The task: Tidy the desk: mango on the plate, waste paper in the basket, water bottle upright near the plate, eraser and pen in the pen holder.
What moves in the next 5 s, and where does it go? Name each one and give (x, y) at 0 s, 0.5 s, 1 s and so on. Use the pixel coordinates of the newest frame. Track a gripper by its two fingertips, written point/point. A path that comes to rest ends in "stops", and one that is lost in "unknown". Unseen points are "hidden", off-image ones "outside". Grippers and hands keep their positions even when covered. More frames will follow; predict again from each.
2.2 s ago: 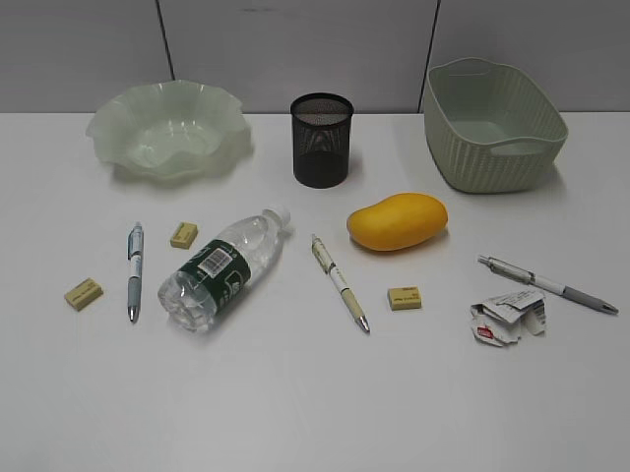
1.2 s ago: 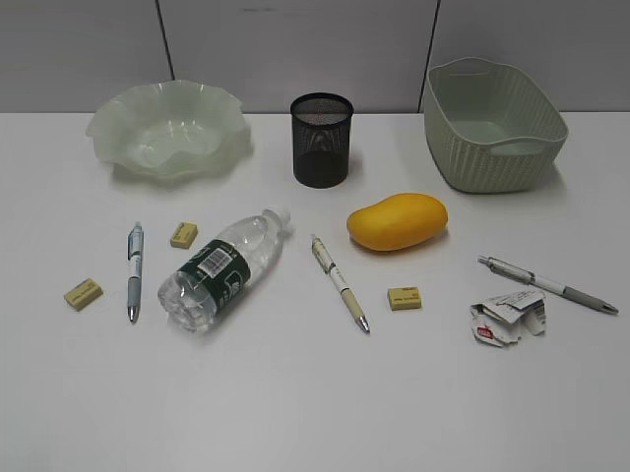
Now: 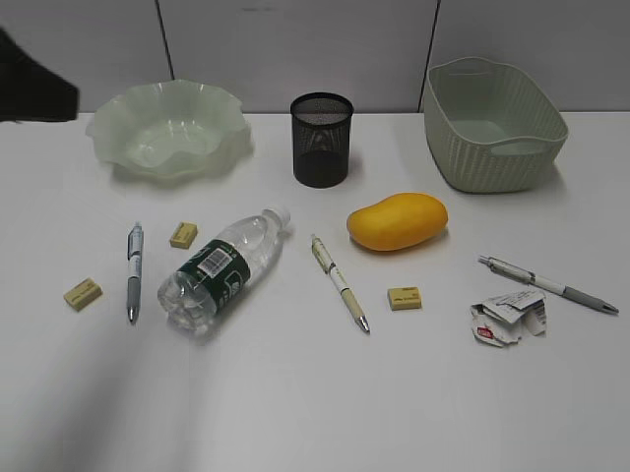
yellow mango: (397, 221) (397, 221) (397, 221) (397, 221) (399, 218) (400, 213) (400, 210) (405, 194) (375, 116) (267, 34) (183, 46)
robot's left gripper: outside/(56, 104) (215, 101)/(266, 120) (323, 136)/(365, 167) (354, 175)/(389, 210) (366, 180)/(395, 218) (364, 199)/(392, 237) (369, 196)/(392, 227) (370, 191)/(392, 221) (362, 122)/(388, 153) (215, 17)/(248, 42) (135, 73)/(168, 88)

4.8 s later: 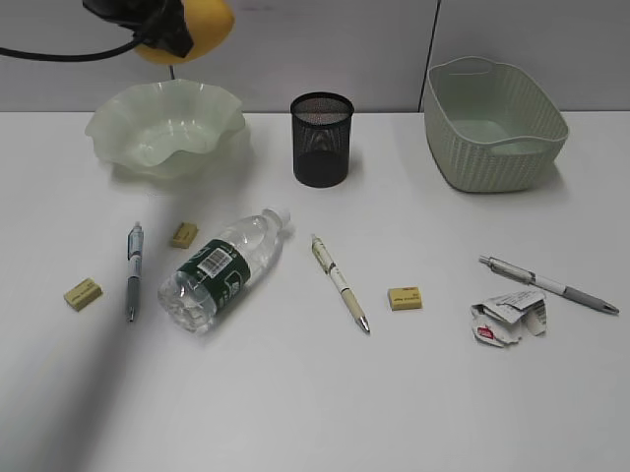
yellow mango: (186, 28) (180, 67) (175, 106) (170, 138) stops
robot's left gripper: (149, 29)/(183, 49) (136, 111)/(167, 124) (138, 125)/(176, 138) (110, 46)/(150, 59) (59, 85)/(103, 91) outside/(44, 244) outside outside outside outside outside
robot's right gripper: outside outside outside outside outside outside outside outside outside outside (612, 272)/outside

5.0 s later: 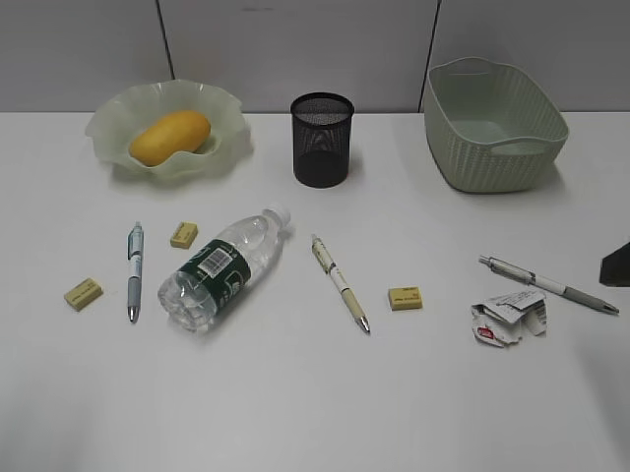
crumpled waste paper: (508, 318) (508, 318) (508, 318) (497, 302) (504, 198) (515, 75) (511, 49) (503, 96) (492, 144) stops
robot's right gripper: (612, 272)/outside (550, 287)/(595, 315) (509, 281)/(551, 305) (486, 286)/(489, 288) (484, 232)/(485, 233) (507, 47)/(508, 48) (496, 26)/(497, 27) (480, 77)/(501, 81) (475, 40)/(523, 47) (506, 62)/(560, 64) (563, 103)/(622, 102)

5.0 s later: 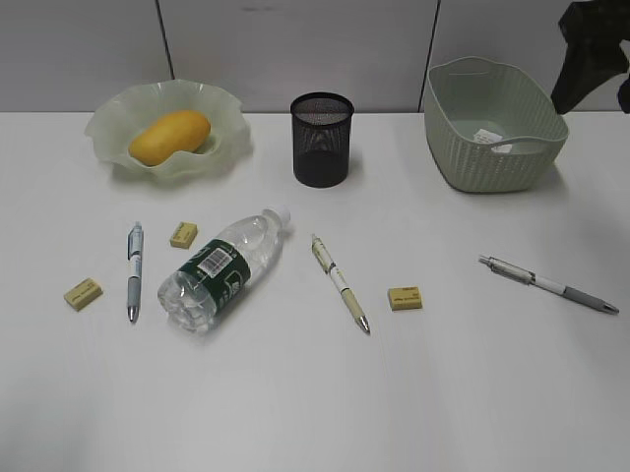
robot's left gripper: outside outside outside outside outside outside/(13, 217) (131, 142)/(176, 155) (182, 170)/(225, 190) (212, 216)/(254, 235) (212, 252)/(253, 270) (213, 262)/(249, 277)
robot's right gripper: (563, 103)/(622, 102) (622, 76)/outside outside outside outside outside stops

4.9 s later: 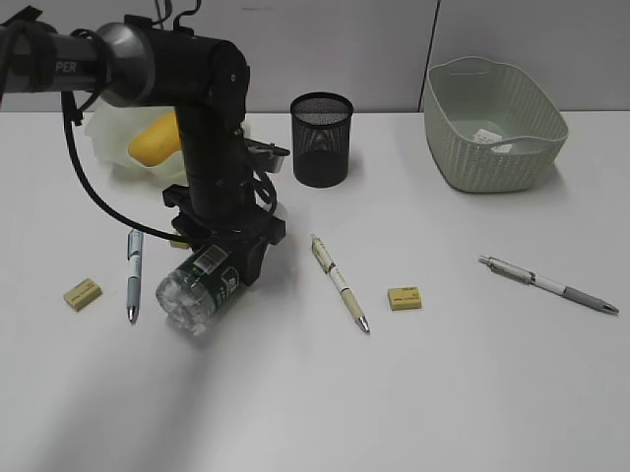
clear water bottle with green label: (220, 267) (214, 216) (172, 132) (44, 141) (12, 83) (43, 80) (57, 111) (63, 137) (68, 155) (69, 161) (69, 161)
robot's left gripper: (213, 262)/(249, 277) (209, 217)/(246, 232) (166, 131)/(209, 149) (17, 143)/(70, 153) outside/(29, 33) (29, 82)/(78, 79) (45, 110)/(90, 106) (51, 140)/(94, 136) (56, 159)/(99, 156) (54, 162)/(102, 159) (47, 169)/(102, 164)

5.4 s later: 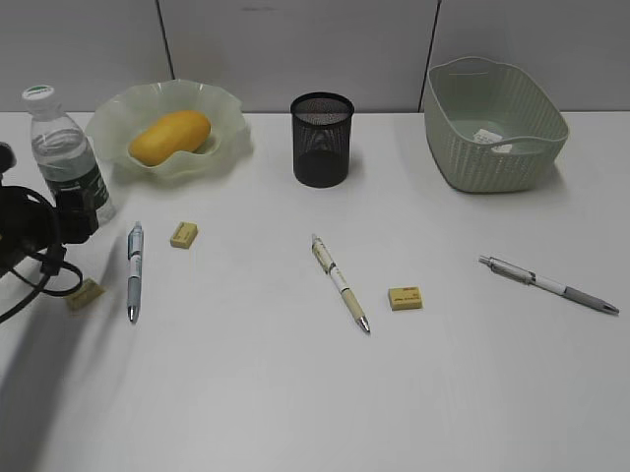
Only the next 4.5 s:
grey and white pen: (547, 285) (547, 285) (547, 285) (547, 285) (547, 285) (547, 285) (548, 285) (548, 286) (549, 286) (521, 294)
robot's left gripper: (31, 198)/(90, 196) (5, 200)/(68, 204) outside/(21, 266) outside outside outside outside outside stops
robot's right gripper: outside outside outside (596, 226)/outside (585, 214)/(618, 187) (557, 264)/(582, 237) (536, 280)/(557, 257) (532, 276)/(550, 256) (532, 286)/(544, 272) (519, 289)/(526, 282)

